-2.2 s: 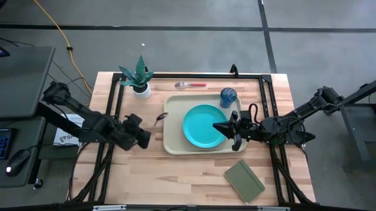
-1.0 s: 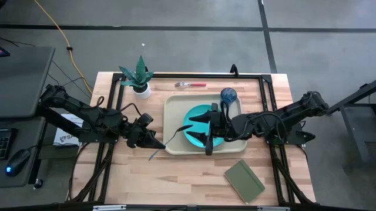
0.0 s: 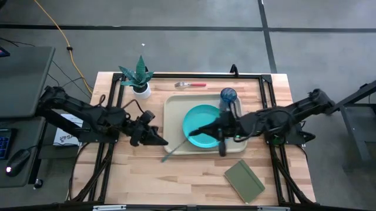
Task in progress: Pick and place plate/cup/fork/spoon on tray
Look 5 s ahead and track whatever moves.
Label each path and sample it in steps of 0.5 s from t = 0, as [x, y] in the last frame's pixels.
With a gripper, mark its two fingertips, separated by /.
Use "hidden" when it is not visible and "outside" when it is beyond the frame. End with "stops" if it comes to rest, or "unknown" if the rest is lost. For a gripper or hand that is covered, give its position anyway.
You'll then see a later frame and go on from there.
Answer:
spoon with blue handle: [180, 146] [193, 154] [183, 147] [184, 148] [184, 147] [170, 144] [172, 136] [171, 132] [168, 130] [172, 132] [172, 132]
robot's left gripper: [167, 143]/[166, 143] [174, 125]/[173, 129] [184, 137]/[185, 144] [191, 137]/[193, 144] [191, 136]/[192, 136] [179, 135]/[179, 135] [173, 122]/[173, 122] [172, 119]/[172, 119] [168, 118]/[168, 118] [171, 120]/[171, 120] [171, 120]/[171, 120]
robot's right gripper: [198, 130]/[198, 130] [205, 139]/[205, 139] [192, 136]/[192, 136] [193, 137]/[193, 137] [193, 136]/[193, 136] [204, 140]/[205, 135] [228, 142]/[233, 135] [225, 148]/[229, 144] [223, 147]/[227, 143] [222, 145]/[227, 141] [222, 145]/[226, 140]

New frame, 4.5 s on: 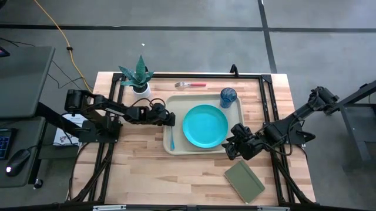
robot's left gripper: [171, 120]/[171, 120] [171, 120]/[171, 120] [171, 120]/[171, 120] [170, 119]/[172, 119] [170, 117]/[173, 117] [167, 116]/[170, 116] [174, 102]/[175, 103] [180, 115]/[180, 115] [178, 117]/[178, 117] [176, 115]/[176, 115] [176, 113]/[176, 113]

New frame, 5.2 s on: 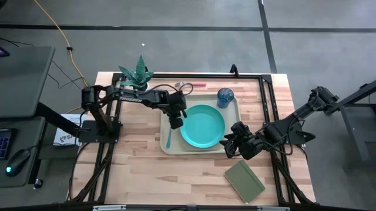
robot's left gripper: [180, 116]/[180, 116] [178, 117]/[178, 117] [178, 114]/[178, 114] [173, 94]/[173, 94] [156, 93]/[156, 93] stops
robot's right gripper: [220, 142]/[224, 137] [219, 142]/[224, 138] [217, 140]/[222, 136] [203, 121]/[206, 116] [198, 107]/[201, 102] [198, 72]/[203, 69] [196, 83]/[201, 80] [199, 86]/[204, 82] [202, 89]/[205, 84] [205, 87]/[205, 87] [206, 87]/[206, 87]

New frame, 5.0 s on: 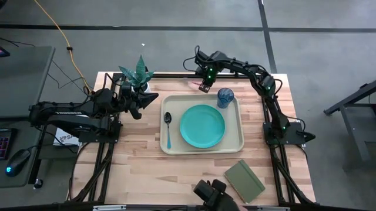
fork with pink handle: [196, 83] [201, 86] [201, 87] [201, 87] [202, 86] [203, 80] [196, 81] [191, 91] [190, 103] [195, 98] [196, 98]
robot's left gripper: [158, 94]/[158, 94] [158, 94]/[158, 94] [158, 94]/[158, 94] [158, 94]/[158, 94] [157, 93]/[157, 93] [157, 90]/[157, 90] [158, 85]/[158, 87] [168, 89]/[169, 96] [170, 90]/[172, 98] [181, 90]/[184, 97] [190, 85]/[195, 91]
robot's right gripper: [206, 87]/[206, 87] [214, 87]/[214, 87] [206, 85]/[206, 85] [198, 89]/[203, 84] [203, 88]/[205, 86] [204, 82]/[205, 82] [195, 78]/[196, 78] [194, 95]/[195, 94] [190, 103]/[191, 103] [194, 101]/[195, 100] [195, 99]/[196, 98]

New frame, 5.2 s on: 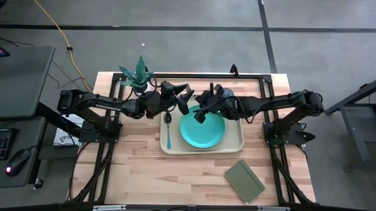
fork with pink handle: [196, 98] [190, 96] [185, 95] [186, 105] [187, 114] [182, 115] [179, 120] [177, 126] [176, 130] [175, 132] [174, 134]
robot's left gripper: [189, 85]/[194, 90] [190, 88]/[190, 88] [178, 80]/[178, 80] [183, 94]/[183, 94] [190, 103]/[190, 103] [179, 101]/[179, 101] [179, 107]/[179, 107] [177, 115]/[177, 115] [176, 118]/[176, 118] [176, 120]/[176, 120] [175, 123]/[175, 123]
robot's right gripper: [196, 99]/[196, 98] [195, 100]/[197, 98] [210, 104]/[216, 97] [235, 111]/[242, 104] [237, 120]/[242, 116] [234, 121]/[239, 118] [234, 117]/[239, 114] [234, 116]/[239, 114] [232, 119]/[237, 116] stops

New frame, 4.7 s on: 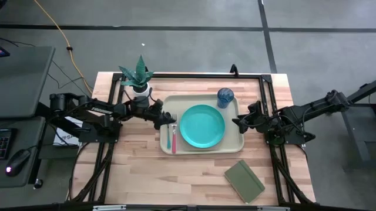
robot's left gripper: [176, 121]/[176, 121] [175, 124]/[175, 124] [175, 122]/[175, 122] [173, 121]/[173, 121] [173, 119]/[173, 119] [175, 117]/[175, 117] [177, 119]/[178, 120] [176, 115]/[178, 117] [177, 110]/[179, 112] [173, 94]/[173, 98] [165, 90]/[165, 90]

